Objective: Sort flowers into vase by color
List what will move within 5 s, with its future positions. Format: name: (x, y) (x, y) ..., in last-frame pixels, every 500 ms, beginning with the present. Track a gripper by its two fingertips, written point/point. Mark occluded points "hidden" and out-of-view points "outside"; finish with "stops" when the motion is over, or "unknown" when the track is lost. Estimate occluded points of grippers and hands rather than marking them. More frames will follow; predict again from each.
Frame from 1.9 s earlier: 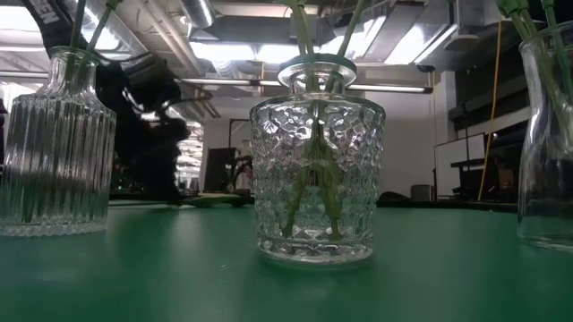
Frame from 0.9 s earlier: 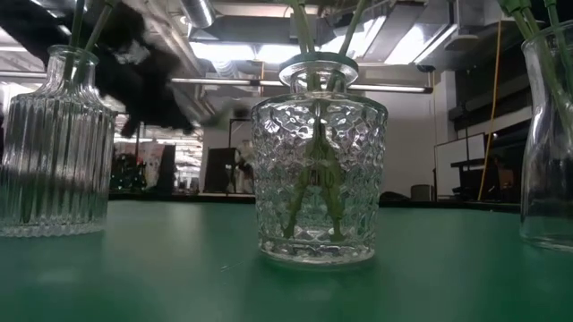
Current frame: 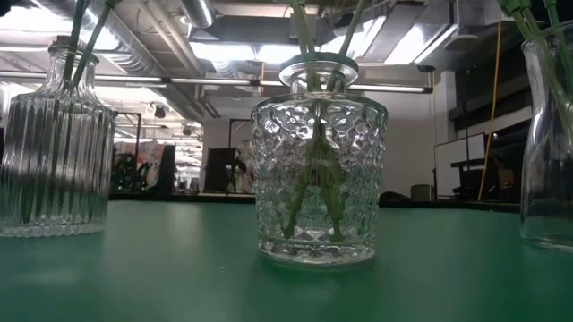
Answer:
flower with green stem: hidden hidden (70, 11) (77, 22) (88, 40) (83, 57) (74, 80) (68, 101) (65, 109) stops
robot's right gripper: outside/(517, 3) outside/(517, 3) outside/(517, 3) outside/(517, 2) outside/(517, 1) outside outside outside stops

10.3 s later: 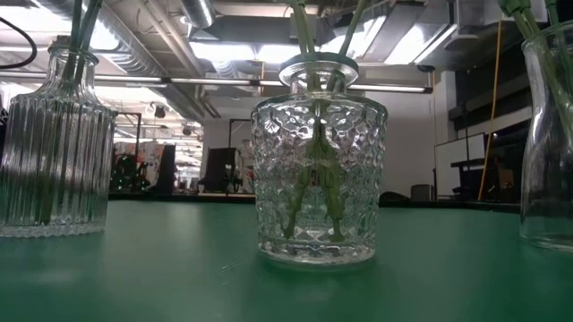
robot's left gripper: outside outside outside outside (71, 25)/outside (55, 2)/outside (116, 49)/(80, 28) (120, 52)/(86, 33) stops
robot's right gripper: outside outside (534, 47)/(493, 49) (498, 68)/(470, 68) (496, 70)/(469, 69) stops

